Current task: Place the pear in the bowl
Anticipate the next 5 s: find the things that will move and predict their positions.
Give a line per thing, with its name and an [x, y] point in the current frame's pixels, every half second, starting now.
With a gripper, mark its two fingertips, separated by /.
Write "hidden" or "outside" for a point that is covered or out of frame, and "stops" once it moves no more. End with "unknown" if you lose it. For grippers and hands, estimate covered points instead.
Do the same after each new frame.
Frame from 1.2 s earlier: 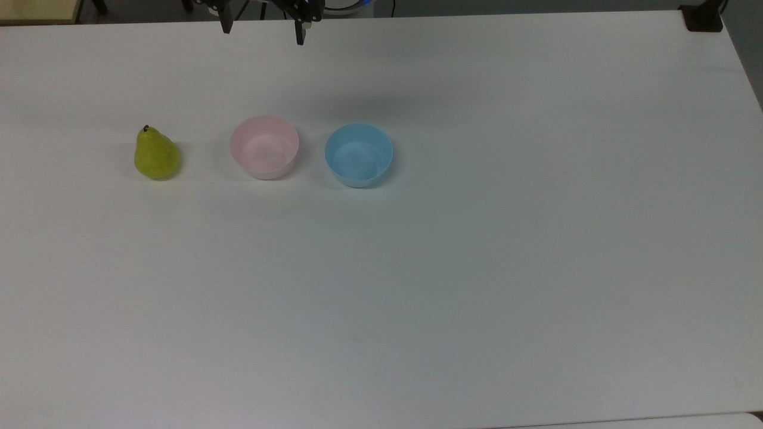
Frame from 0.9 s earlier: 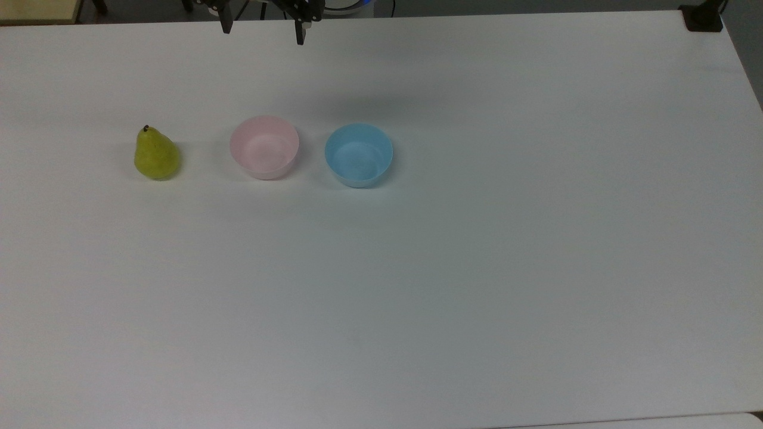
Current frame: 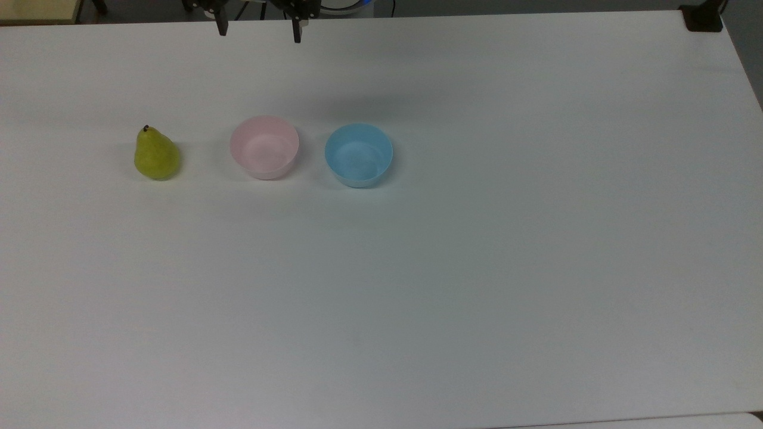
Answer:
green pear: [156, 154] [156, 154] [156, 154] [156, 154] [156, 154] [156, 154] [145, 149] [162, 130] [196, 111] [251, 124] [263, 139]
black robot gripper: [223, 35]/[298, 43] [166, 35]/[240, 38] [111, 60]/[182, 61] [100, 109]/[164, 111] [111, 143]/[169, 145] [127, 156]/[174, 157] [123, 153]/[164, 153] [141, 133]/[182, 135] [174, 111]/[217, 116] [230, 123]/[271, 129] [242, 139]/[282, 144]

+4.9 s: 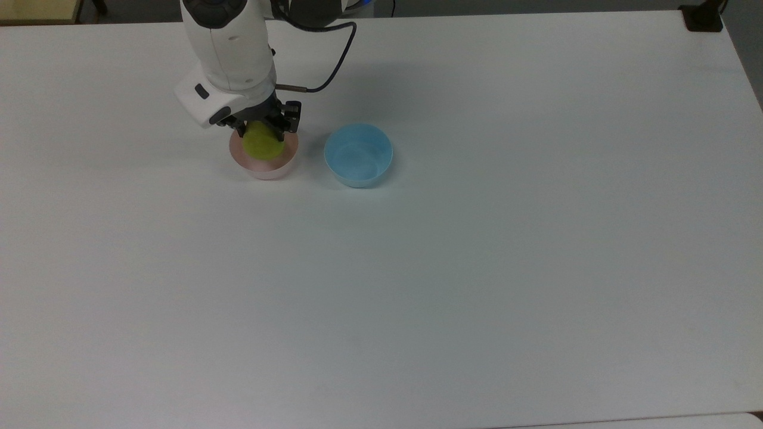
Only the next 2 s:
green pear: [262, 136] [266, 147] stops
black robot gripper: [242, 136]/[281, 141] [241, 145]/[286, 148] [236, 140]/[292, 145] [241, 95]/[307, 99] [258, 48]/[331, 51]

